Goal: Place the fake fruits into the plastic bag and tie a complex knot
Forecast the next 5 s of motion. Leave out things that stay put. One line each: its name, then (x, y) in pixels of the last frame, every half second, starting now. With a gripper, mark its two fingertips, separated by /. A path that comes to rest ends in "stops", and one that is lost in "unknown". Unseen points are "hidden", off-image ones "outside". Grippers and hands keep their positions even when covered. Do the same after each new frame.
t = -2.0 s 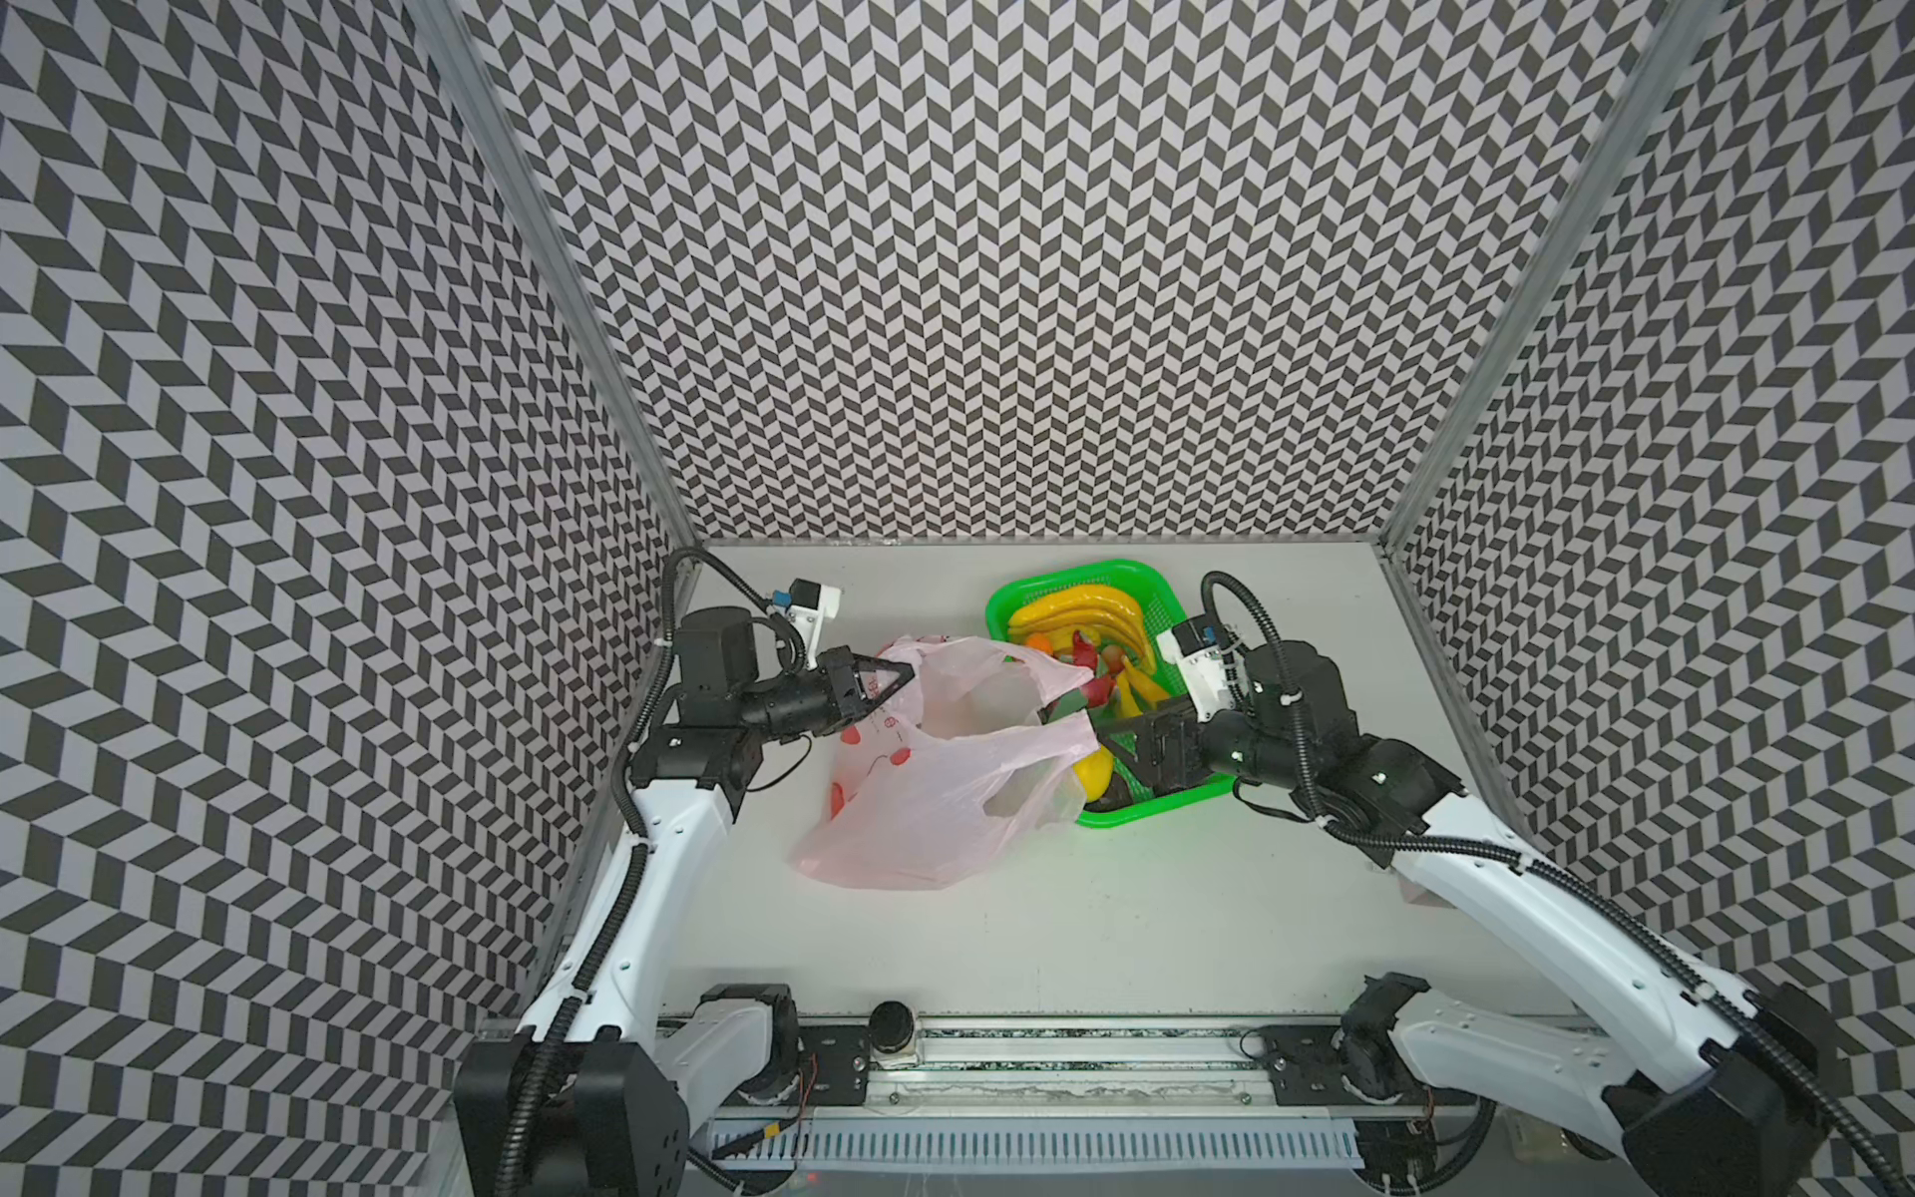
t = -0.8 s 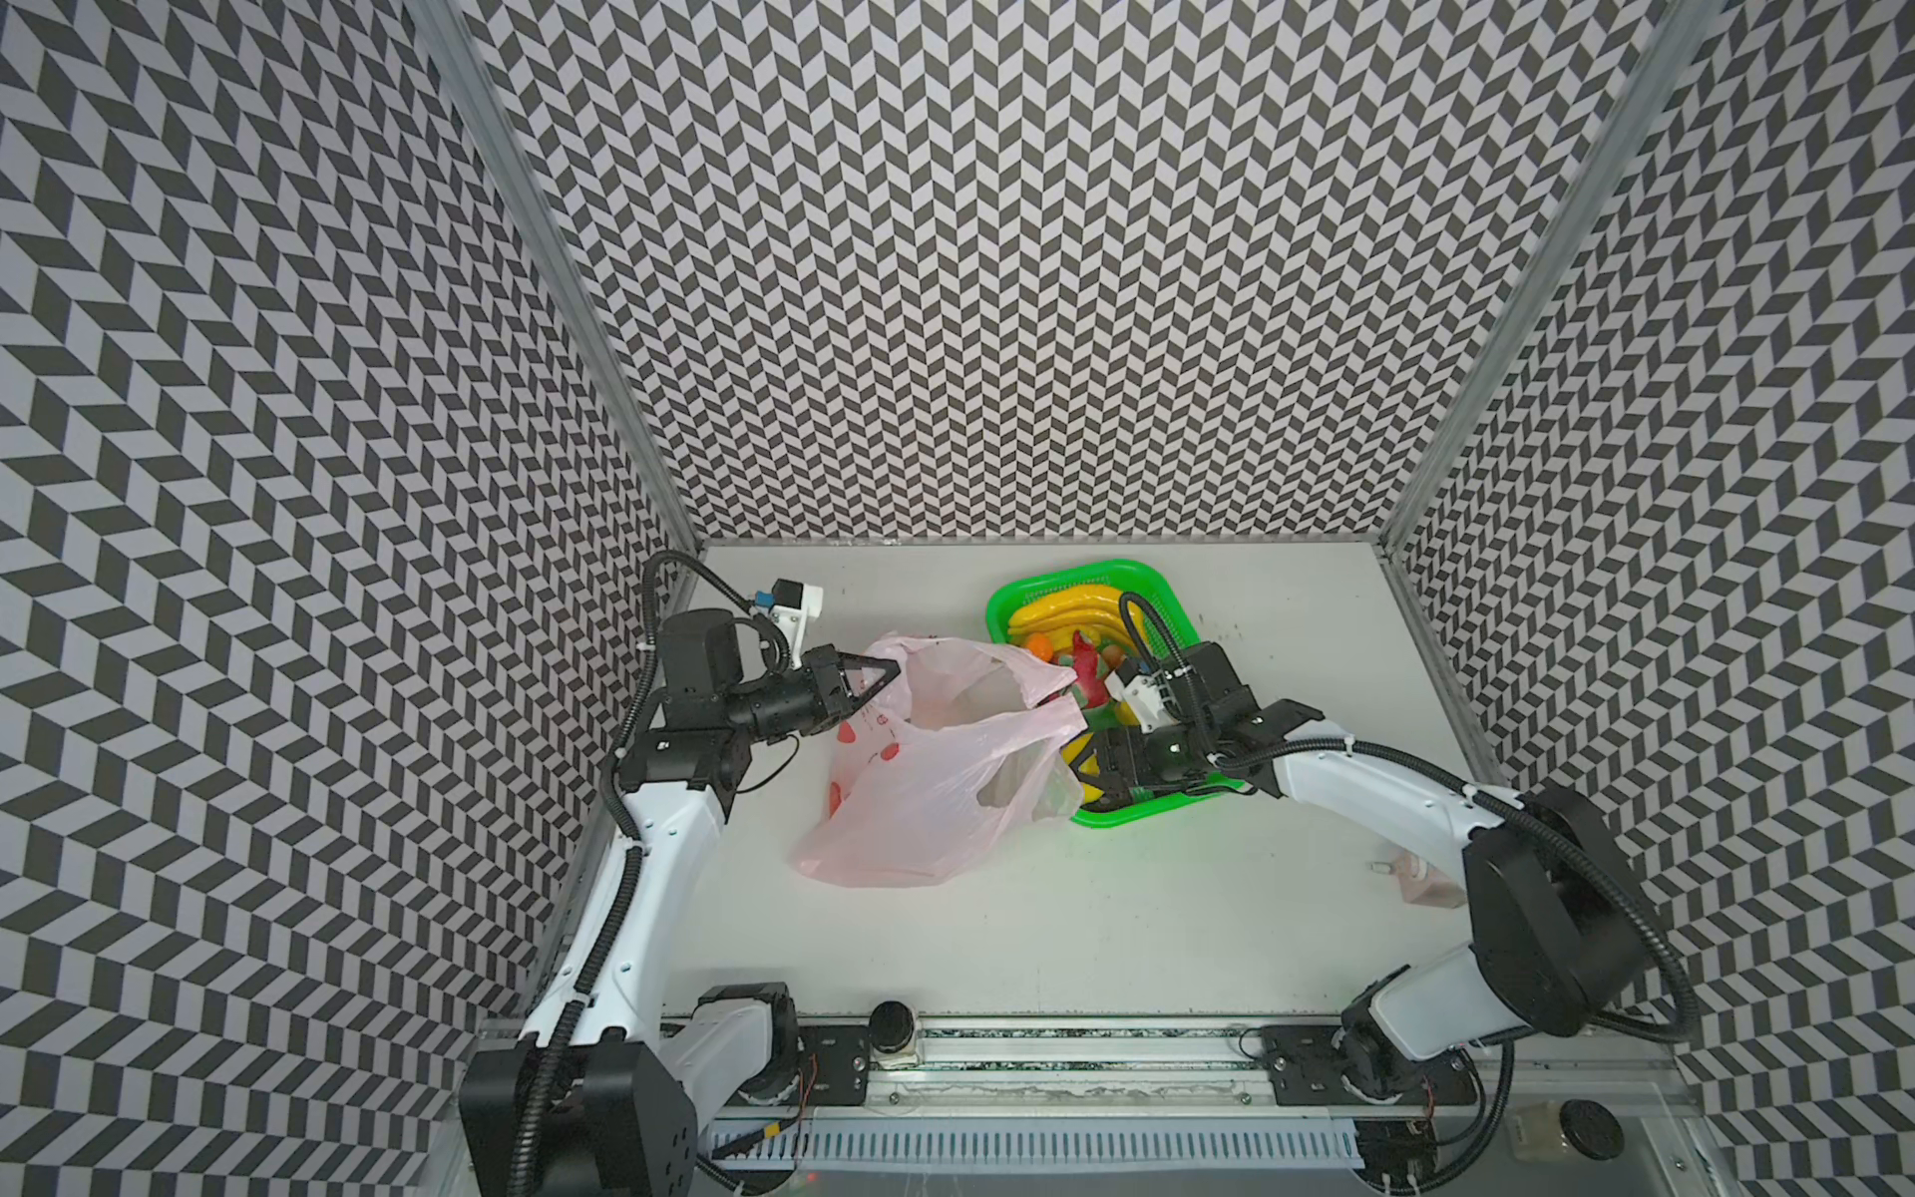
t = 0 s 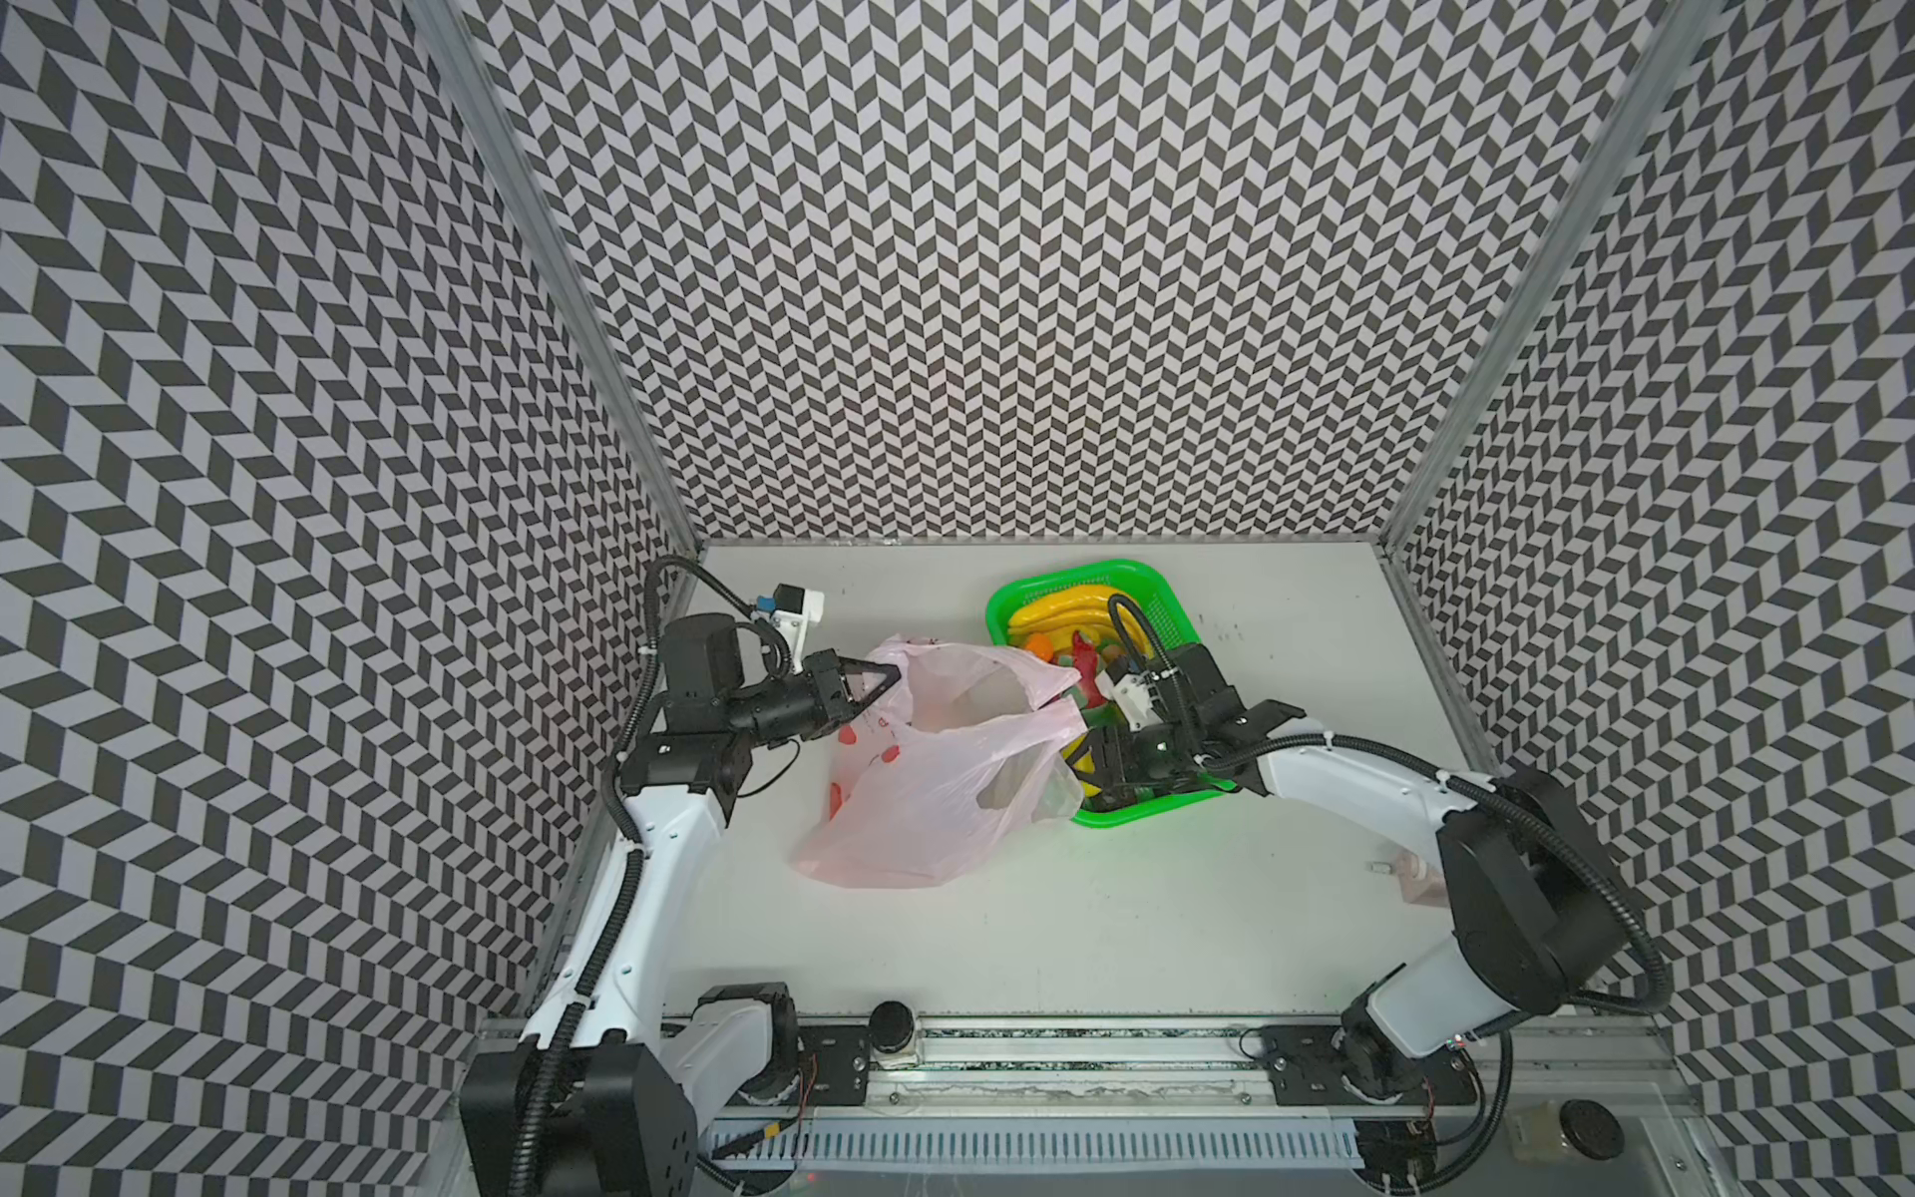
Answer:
yellow lemon: (1089, 766) (1098, 751) (1106, 743) (1103, 742) (1037, 762) (997, 742) hidden hidden hidden hidden hidden
robot's right gripper: (1066, 767)/(1100, 767) (1082, 750)/(1115, 748) (1111, 737)/(1141, 731) (1087, 760)/(1107, 741) (1030, 784)/(1049, 760) (980, 769)/(1001, 743) (951, 805)/(972, 779) (949, 819)/(976, 788) (953, 811)/(981, 780) (974, 796)/(1007, 761) (1019, 791)/(1058, 752)

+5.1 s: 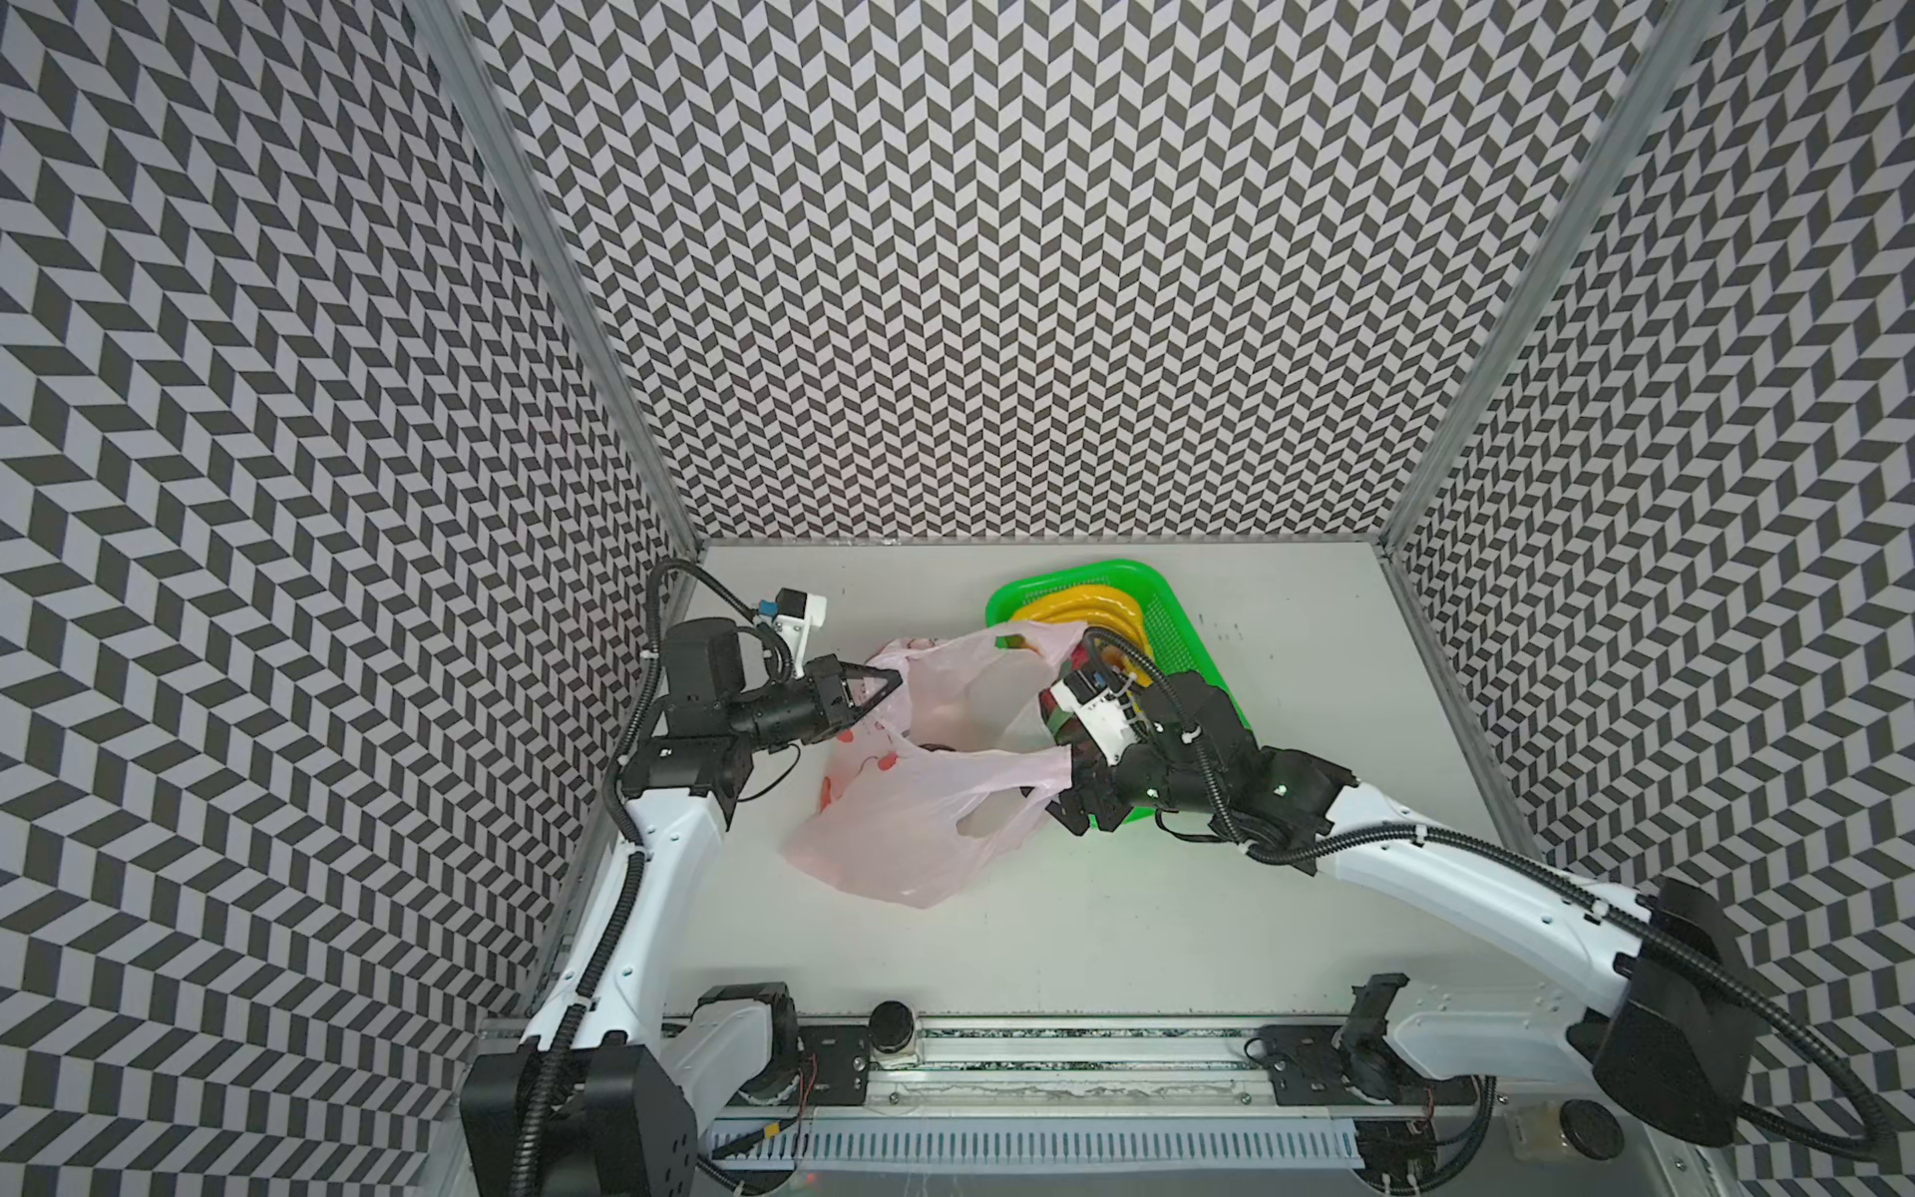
red dragon fruit: (1089, 679) (1089, 679) (1084, 679) (1083, 679) (1081, 681) (1078, 684) (1075, 690) (1079, 693) (1097, 680) (1131, 680) (1152, 702)
robot's right gripper: (1023, 787)/(1063, 749) (1084, 742)/(1134, 706) (1108, 709)/(1165, 707) (1077, 674)/(1124, 715) (1067, 664)/(1108, 716) (1064, 651)/(1103, 704) (1060, 659)/(1098, 711) (1061, 664)/(1096, 708) (1071, 667)/(1109, 704) (1111, 661)/(1153, 682) (1124, 715)/(1160, 700)

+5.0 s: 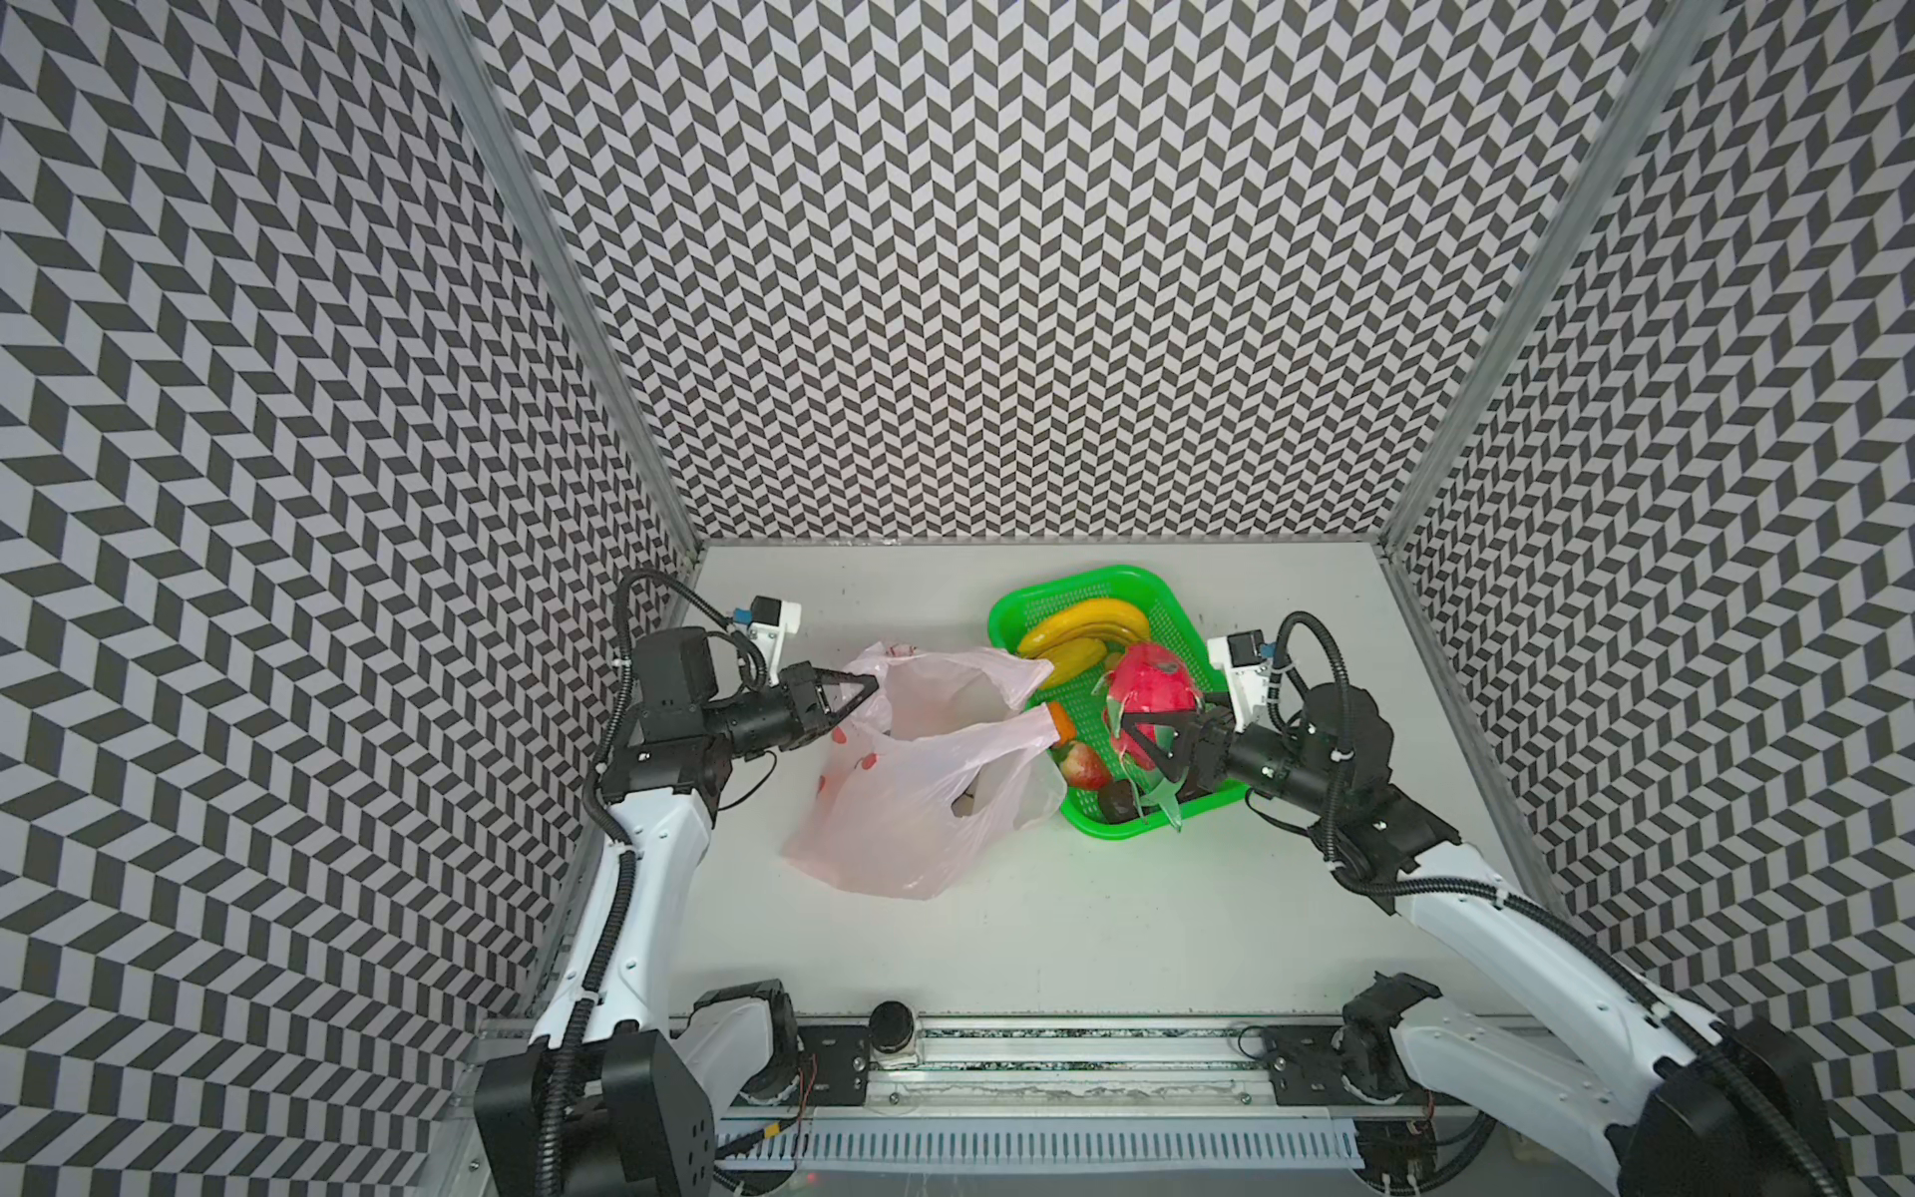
red dragon fruit: (1152, 703) (1095, 757) (1037, 726) (997, 703) (968, 685) (954, 701) (950, 721) (945, 733) (938, 748) (925, 769) (925, 769)
dark purple round fruit: hidden hidden (930, 760) (930, 760) (928, 760) hidden hidden hidden hidden (943, 706) (943, 706)
robot's right gripper: (1122, 719)/(1157, 702) (1071, 794)/(1095, 748) (1019, 766)/(1047, 717) (970, 758)/(999, 702) (950, 726)/(983, 668) (928, 743)/(959, 688) (935, 760)/(969, 706) (922, 763)/(960, 716) (917, 760)/(958, 709) (919, 746)/(962, 692) (957, 738)/(985, 707)

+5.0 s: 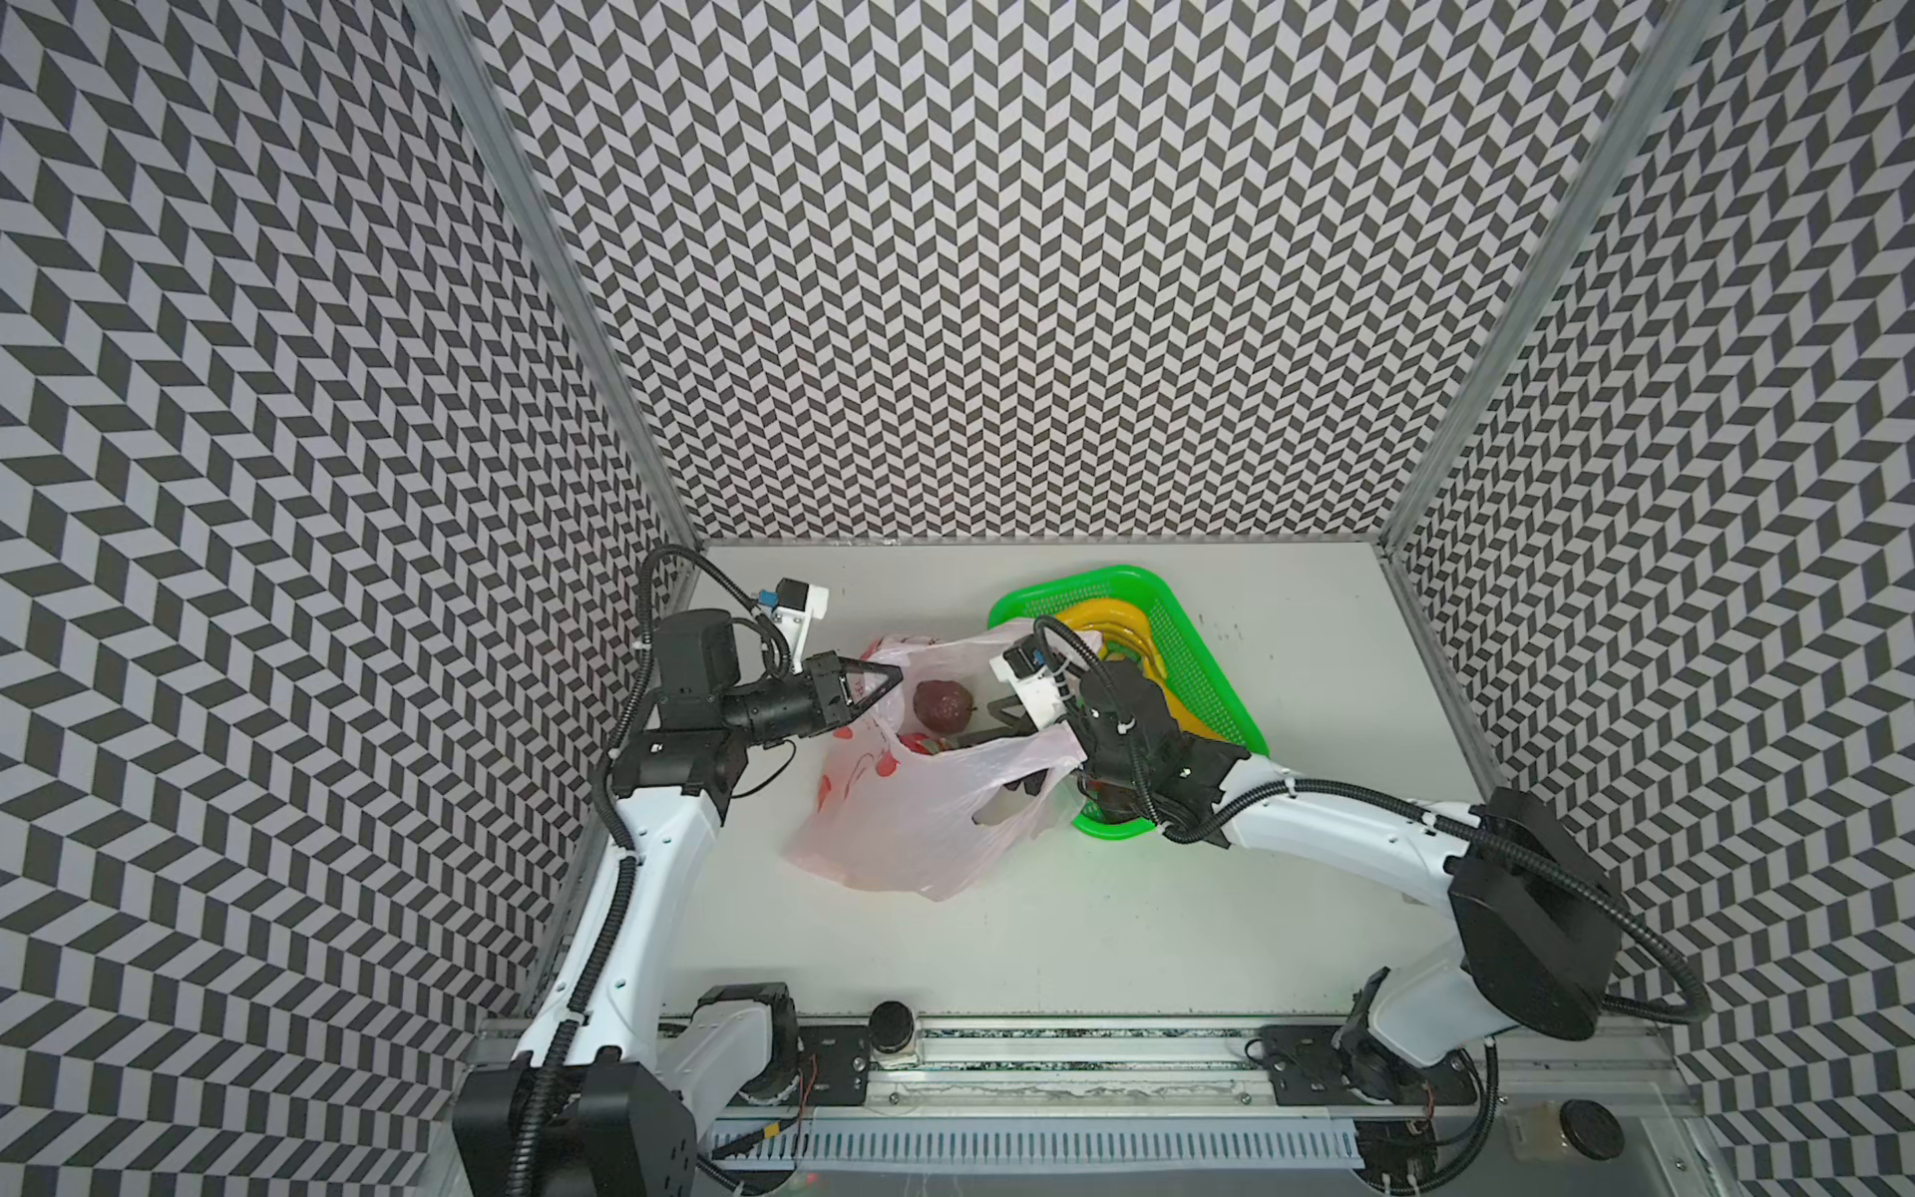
robot's right gripper: (961, 737)/(989, 708) (1025, 745)/(1047, 723) (1106, 733)/(1140, 703) (1103, 739)/(1147, 717) (1063, 731)/(1103, 717) (1042, 732)/(1078, 719) (1041, 732)/(1077, 717) (1035, 712)/(1078, 694) (1039, 717)/(1075, 701) (1045, 712)/(1078, 699) (1073, 691)/(1108, 680)

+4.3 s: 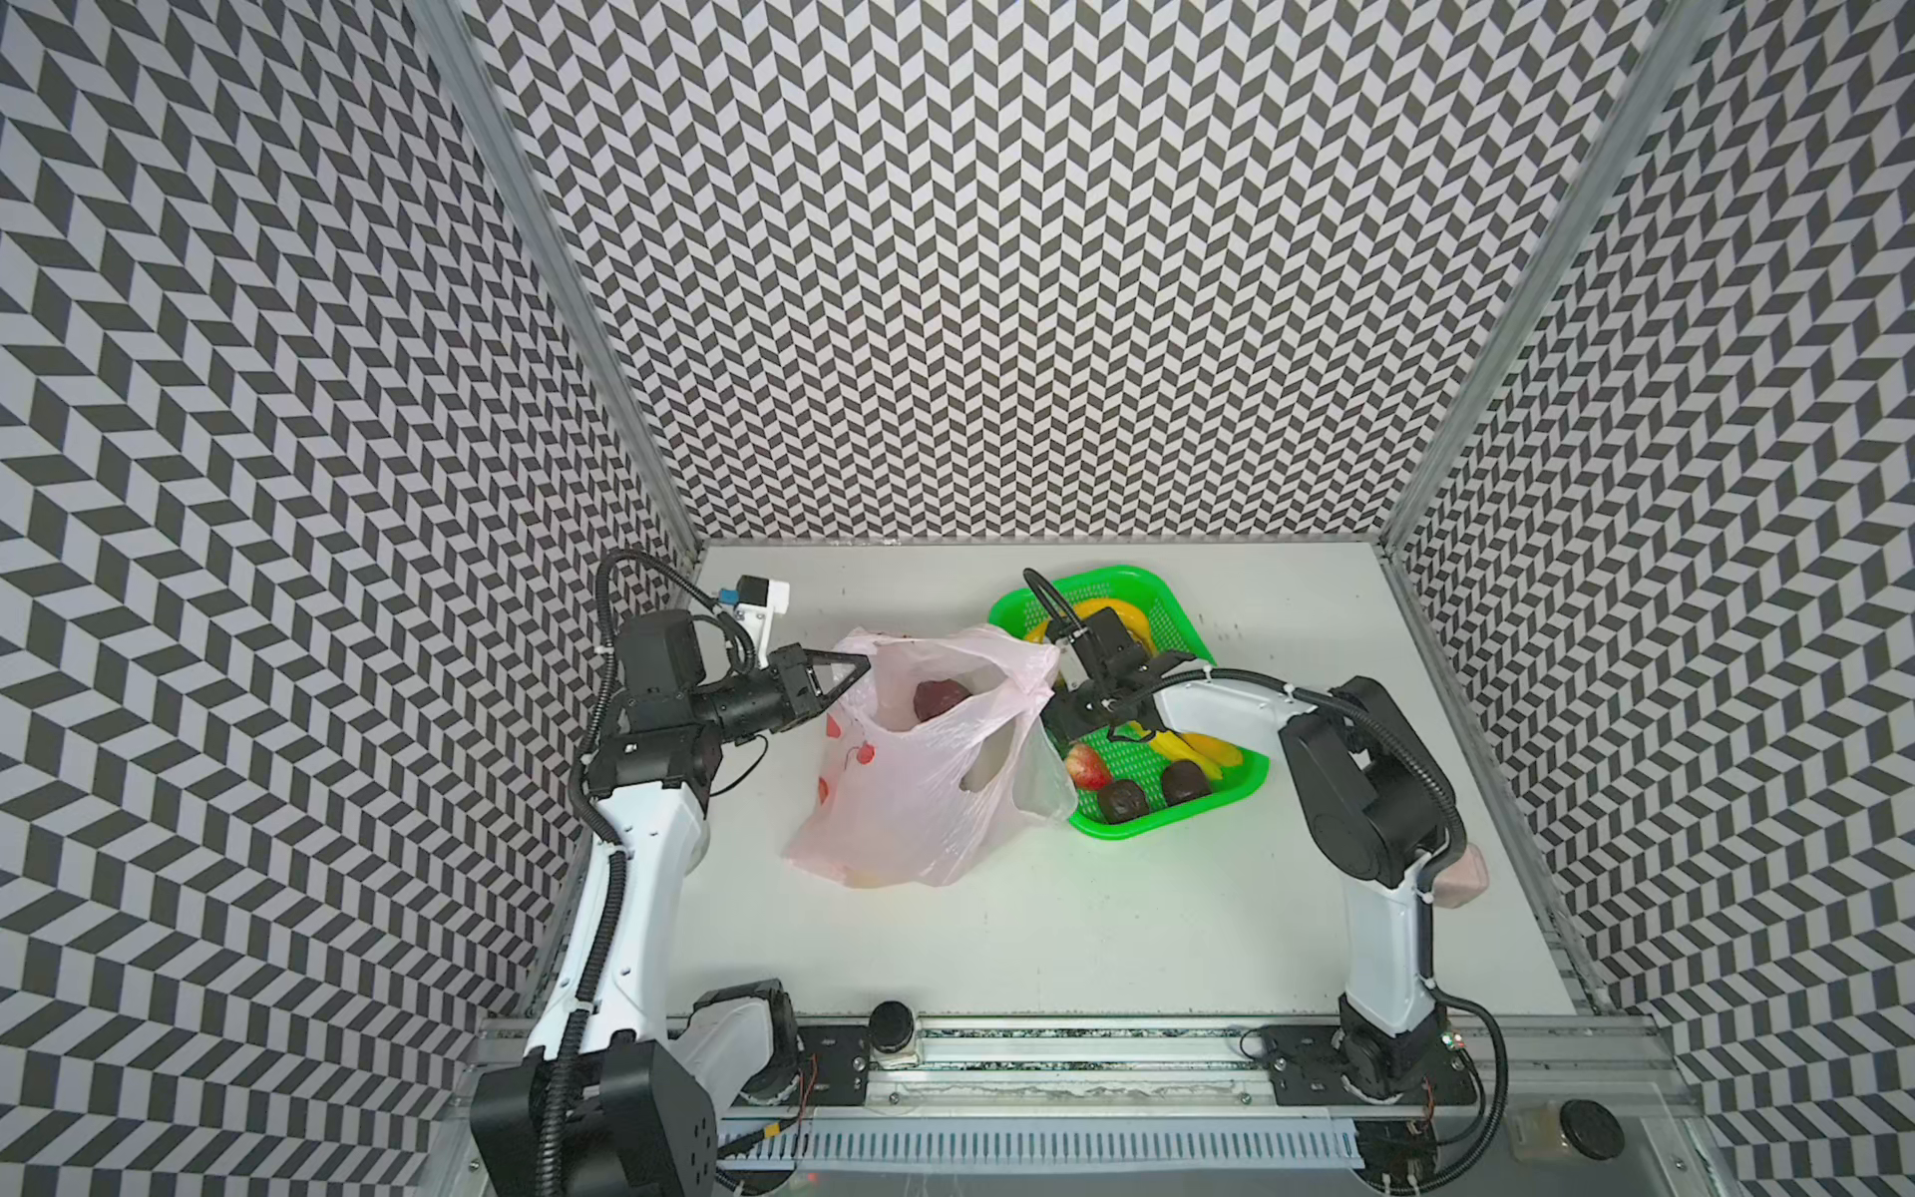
small orange fruit: hidden hidden hidden (1134, 733) (1087, 765) (1058, 772) (1029, 758) (985, 739) (971, 718) (978, 737) (987, 778)
robot's right gripper: (1042, 717)/(1075, 703) (1054, 699)/(1087, 686) (1096, 686)/(1131, 675) (1106, 729)/(1136, 716) (1046, 791)/(1070, 770) (1029, 782)/(1055, 760) (1001, 774)/(1025, 750) (949, 753)/(973, 725) (933, 732)/(962, 708) (931, 731)/(970, 702) (938, 731)/(976, 701)

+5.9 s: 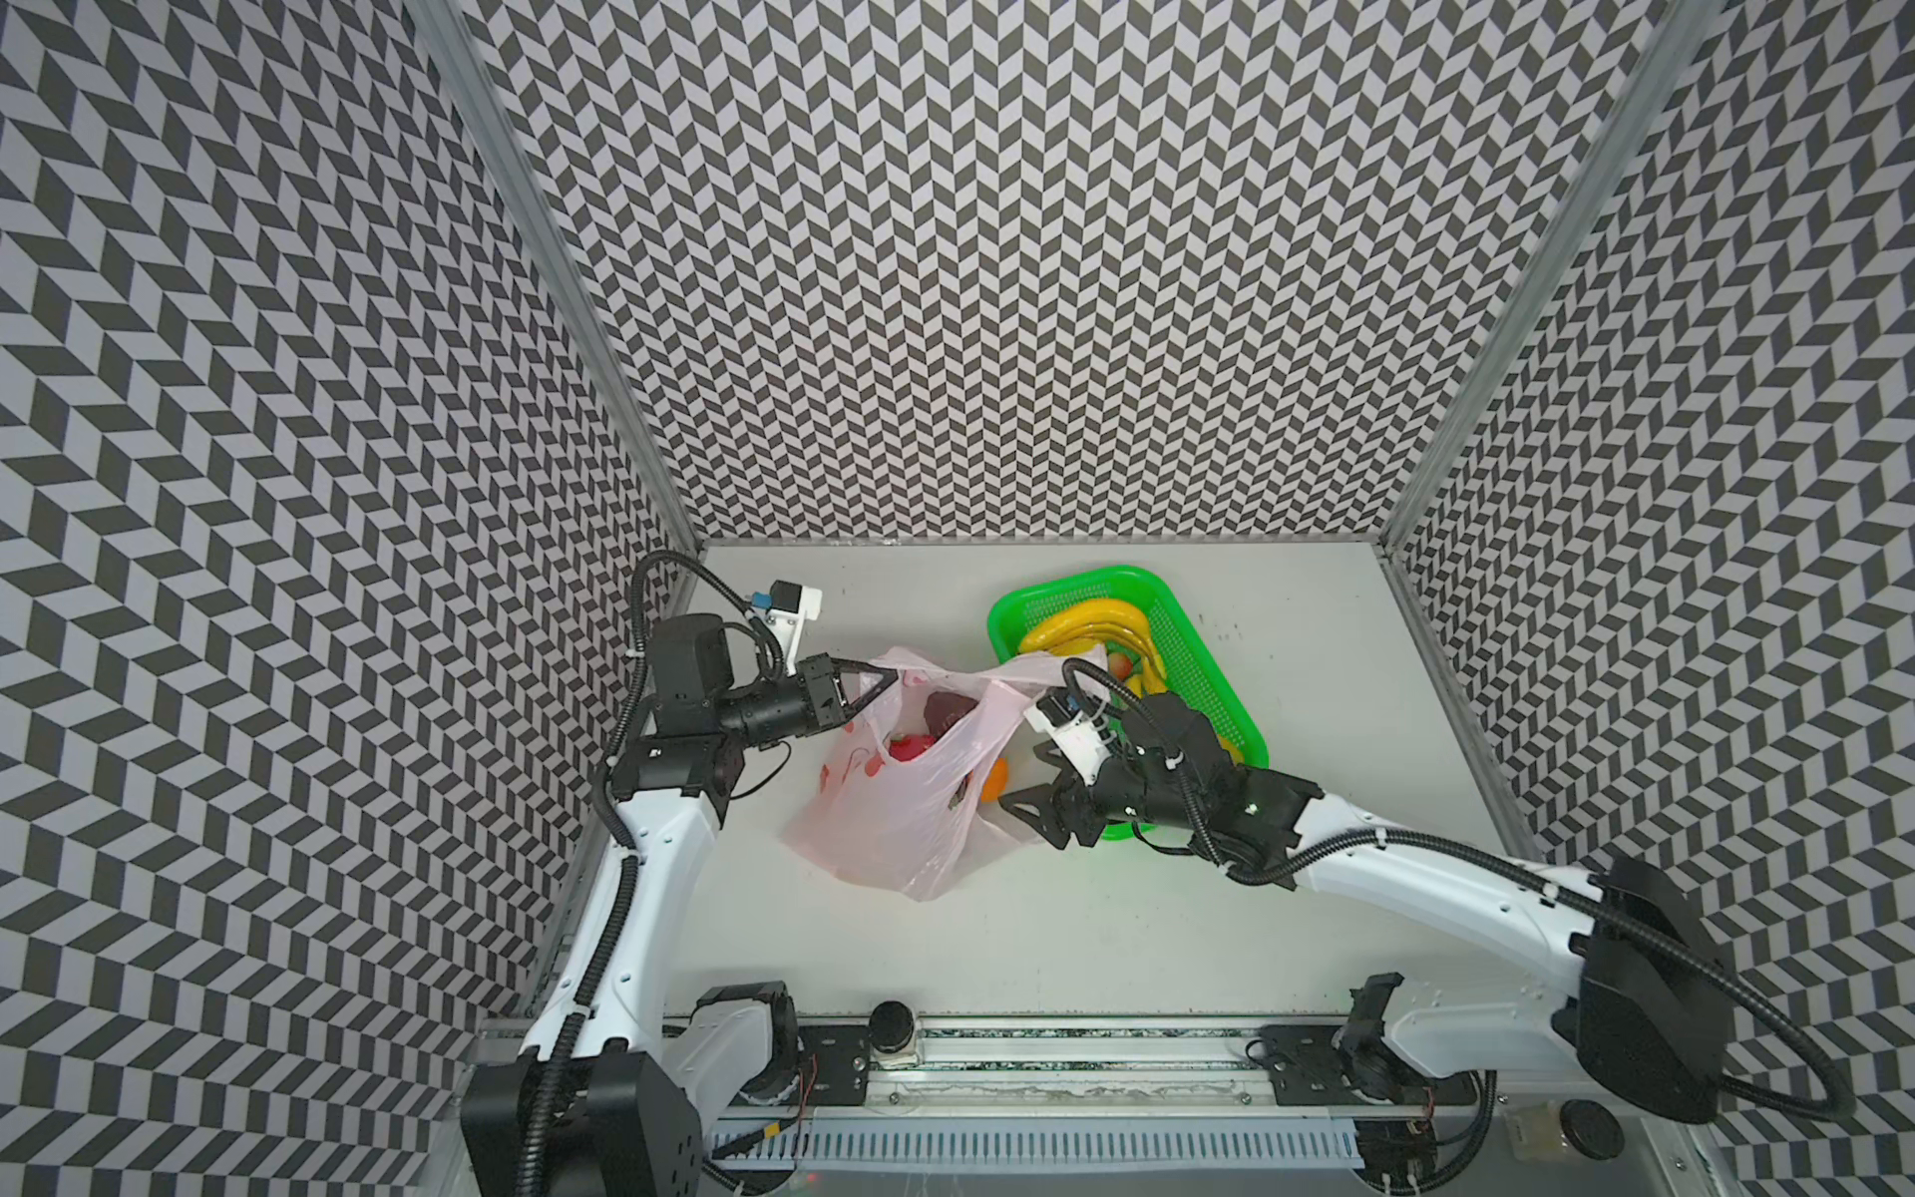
robot's left gripper: (893, 672)/(894, 671) (894, 671)/(895, 671) (895, 671)/(895, 671) (898, 672)/(899, 672) (902, 671)/(902, 671) (898, 673)/(906, 669) (872, 635)/(900, 639) (942, 656)/(983, 702) (1036, 797)/(1071, 877) (1052, 839)/(1084, 934) (1051, 824)/(1081, 903)
robot's right gripper: (1001, 800)/(1033, 754) (1037, 828)/(1064, 755) (1104, 777)/(1127, 702) (1094, 764)/(1094, 689) (1066, 749)/(1062, 704) (1053, 726)/(1052, 723) (1050, 689)/(1051, 686) (1059, 647)/(1060, 645) stops

